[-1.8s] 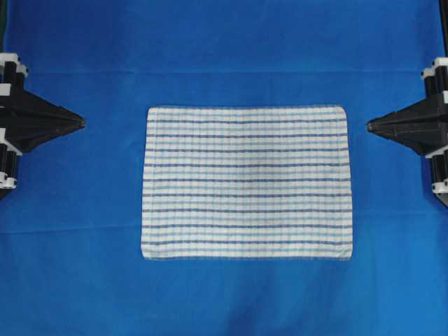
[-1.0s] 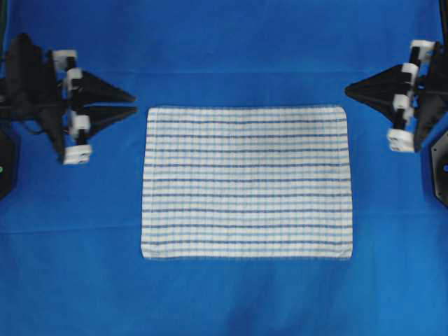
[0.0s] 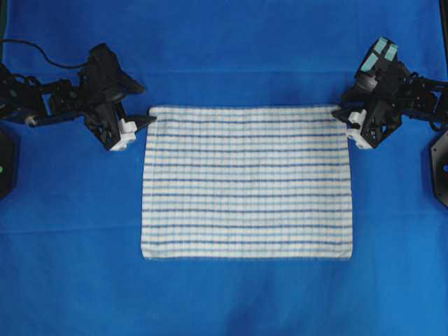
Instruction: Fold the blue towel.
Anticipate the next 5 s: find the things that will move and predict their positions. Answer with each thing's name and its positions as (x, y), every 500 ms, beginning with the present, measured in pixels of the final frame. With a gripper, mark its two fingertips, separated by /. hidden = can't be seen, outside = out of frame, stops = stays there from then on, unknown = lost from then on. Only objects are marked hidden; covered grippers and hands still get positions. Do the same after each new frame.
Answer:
blue and white striped towel: (246, 183) (246, 182) (247, 181) (247, 185) (247, 196) (246, 208) (245, 216) stops
robot's left gripper: (144, 90)/(157, 123) (152, 115)/(153, 119) (150, 116)/(151, 120) (152, 116)/(153, 121) (150, 150)/(150, 155) (143, 202)/(142, 207) (138, 229)/(136, 234) (146, 237)/(144, 241) (153, 216)/(143, 252) (158, 179)/(154, 215) (158, 172)/(157, 205)
robot's right gripper: (334, 123)/(349, 95) (338, 114)/(344, 103) (339, 110)/(345, 99) (341, 107)/(347, 95) (337, 148)/(341, 136) (343, 204)/(344, 191) (350, 239)/(350, 225) (342, 244)/(341, 230) (340, 257)/(340, 215) (341, 199)/(349, 161) (341, 197)/(351, 161)

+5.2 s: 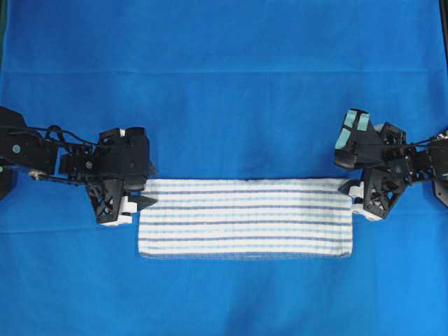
blue and white striped towel: (245, 218) (245, 218) (245, 217) (246, 200) (250, 161) (253, 152) (270, 136) (282, 129) (297, 128) (308, 133) (283, 139)
robot's left gripper: (158, 172)/(157, 204) (158, 180)/(157, 194) (155, 185)/(155, 189) (158, 178)/(158, 182) (153, 169)/(152, 173) (174, 184)/(173, 189) (227, 221)/(226, 225) (281, 232)/(280, 237) (293, 202)/(292, 207) (324, 207)/(323, 211) (278, 225)/(278, 229)
robot's right gripper: (340, 198)/(350, 163) (339, 189)/(343, 175) (340, 189)/(342, 178) (350, 176)/(352, 164) (365, 164)/(367, 151) (345, 129)/(349, 116) (329, 53)/(337, 42) (299, 29)/(306, 18) (318, 30)/(326, 19) (334, 34)/(342, 23) (258, 30)/(265, 19)

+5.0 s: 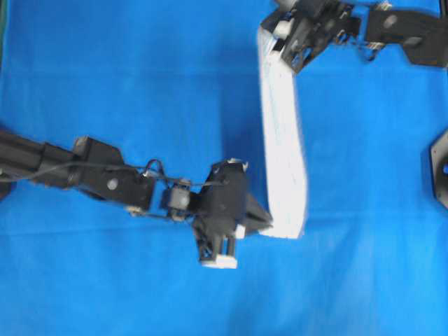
blue and white striped towel: (283, 139) (262, 132) (256, 134) (246, 139) (246, 139) (246, 139) (246, 139) (246, 139) (246, 139) (246, 136) (247, 133)
robot's left gripper: (278, 225)/(278, 229) (251, 219)/(250, 223) (250, 202)/(248, 227) (206, 164)/(204, 199) (176, 109)/(179, 144) (176, 87)/(182, 121) (213, 45)/(224, 73) (215, 33)/(228, 57) (214, 34)/(227, 55) (220, 48)/(222, 51) (223, 36)/(225, 40)
robot's right gripper: (259, 30)/(265, 19) (241, 28)/(247, 17) (234, 42)/(249, 11) (274, 45)/(290, 10) (321, 93)/(332, 55) (317, 95)/(328, 58) (284, 57)/(299, 28) (269, 58)/(284, 31) (268, 60)/(282, 35) (270, 55)/(276, 44) (275, 49)/(282, 37)

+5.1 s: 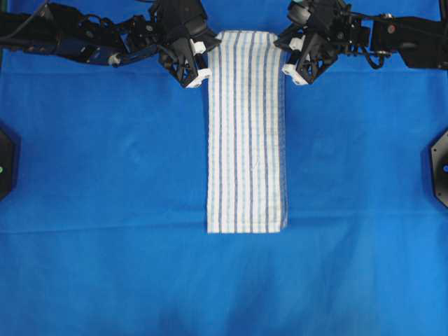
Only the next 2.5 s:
blue and white striped towel: (247, 133) (247, 151) (247, 168) (247, 179) stops
robot's left gripper: (223, 34)/(225, 38) (222, 52)/(224, 56) (229, 144)/(229, 148) (220, 198)/(219, 203) (218, 208)/(218, 212) (219, 197)/(216, 224)
robot's right gripper: (276, 47)/(283, 36) (278, 64)/(283, 52) (286, 142)/(289, 128) (289, 193)/(290, 179) (284, 206)/(284, 192) (276, 223)/(277, 186)

